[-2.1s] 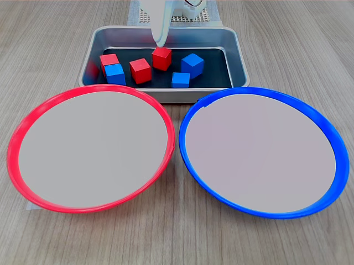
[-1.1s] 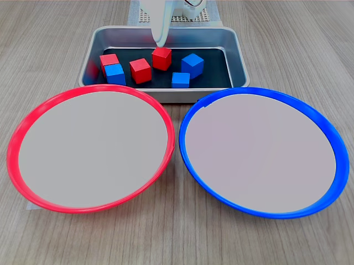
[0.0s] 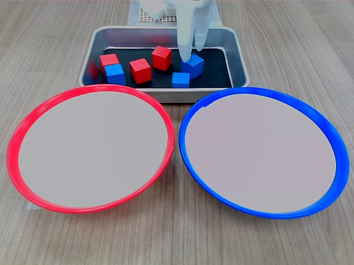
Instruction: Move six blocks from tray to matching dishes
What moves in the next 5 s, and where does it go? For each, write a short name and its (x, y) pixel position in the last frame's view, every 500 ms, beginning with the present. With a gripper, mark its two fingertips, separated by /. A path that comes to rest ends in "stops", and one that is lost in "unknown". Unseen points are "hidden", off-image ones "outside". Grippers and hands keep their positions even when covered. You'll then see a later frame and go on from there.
blue cube: (192, 66) (195, 61) (251, 99) (247, 178) stops
blue cube: (180, 82) (180, 82) (180, 82) (180, 82) (180, 82) (192, 72) (222, 97) (257, 151) (272, 173) stops
red cube: (161, 58) (161, 58) (161, 58) (161, 58) (161, 58) (161, 58) (161, 58) (161, 58) (161, 58) (164, 57) (153, 76)
white robot gripper: (186, 61)/(199, 50) (186, 66)/(199, 54) (255, 71)/(260, 58) (231, 89)/(229, 72) (179, 79)/(179, 62) (192, 79)/(192, 64) (190, 63)/(191, 52) (176, 46)/(177, 40) (161, 52)/(163, 42) (158, 61)/(161, 49) (149, 76)/(155, 63)

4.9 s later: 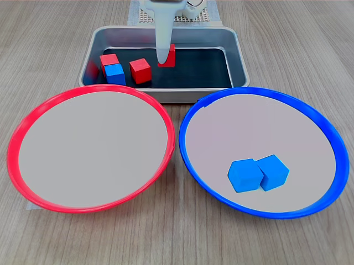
red cube: (166, 56) (99, 159) (76, 162) (76, 162) (76, 162) (76, 161) stops
red cube: (141, 71) (141, 71) (141, 71) (140, 71) (143, 61) (138, 76) (114, 146) (105, 174) stops
blue cube: (115, 76) hidden (115, 76) (115, 76) (115, 76) (115, 76) (115, 76) (115, 76) (115, 76) (140, 74) (242, 132)
white robot gripper: (161, 63)/(165, 51) (98, 127)/(118, 109) (128, 55)/(123, 47) (145, 71)/(132, 58) (141, 70)/(137, 57) (131, 54)/(138, 44) (116, 44)/(124, 39) (93, 71)/(128, 53) (102, 84)/(134, 65) (126, 80)/(142, 66) (235, 131)/(237, 112)

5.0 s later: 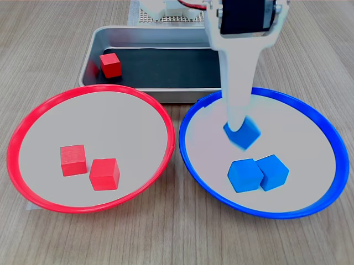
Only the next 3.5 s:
blue cube: (242, 132) (252, 153) stops
red cube: (111, 66) (111, 66) (111, 66) (122, 62) (114, 102) (99, 142) (96, 150) (96, 150)
white robot gripper: (235, 131)/(237, 112) (139, 36)/(142, 32) (113, 65)/(100, 47) (121, 69)/(112, 54) (104, 109)/(111, 92) (141, 66)/(144, 60) (159, 48)/(161, 49) (166, 43)/(169, 47)

